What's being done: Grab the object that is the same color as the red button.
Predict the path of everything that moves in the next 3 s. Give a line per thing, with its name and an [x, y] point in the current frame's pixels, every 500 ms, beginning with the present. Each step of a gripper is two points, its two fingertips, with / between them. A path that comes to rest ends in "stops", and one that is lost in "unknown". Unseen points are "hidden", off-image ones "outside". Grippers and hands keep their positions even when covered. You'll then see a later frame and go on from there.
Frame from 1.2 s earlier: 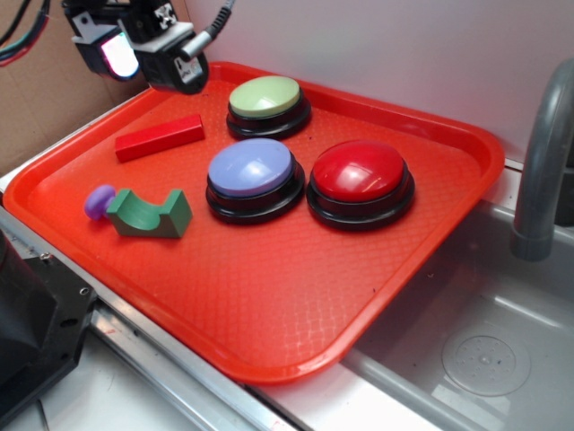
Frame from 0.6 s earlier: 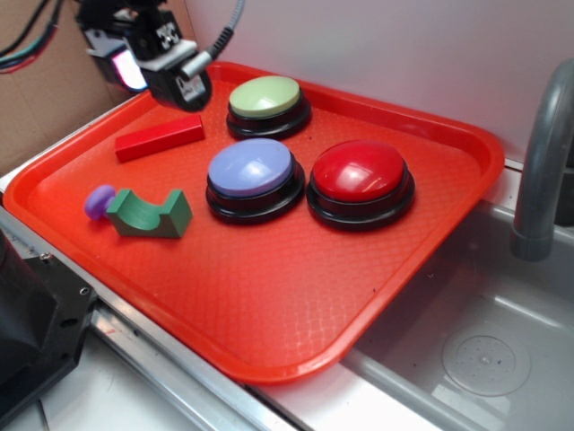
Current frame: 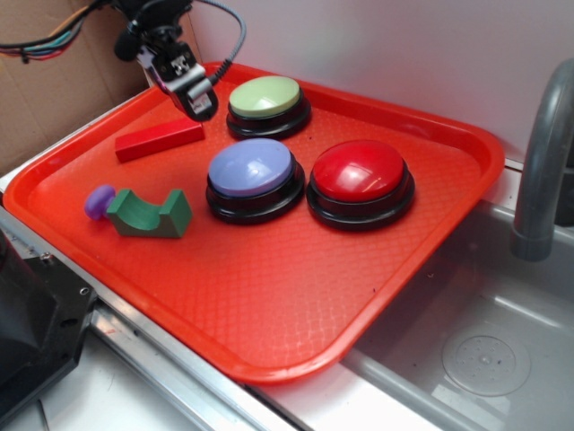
long red block: [160, 138] [160, 138] [160, 138] [160, 138] [167, 126] [177, 111] [183, 101]
robot's right gripper: [187, 96]/[211, 114] [186, 113]/[198, 135] [173, 121]/[183, 145] [171, 130]/[184, 153] [180, 136]/[192, 152] [188, 115]/[210, 124] [207, 104]/[237, 108]

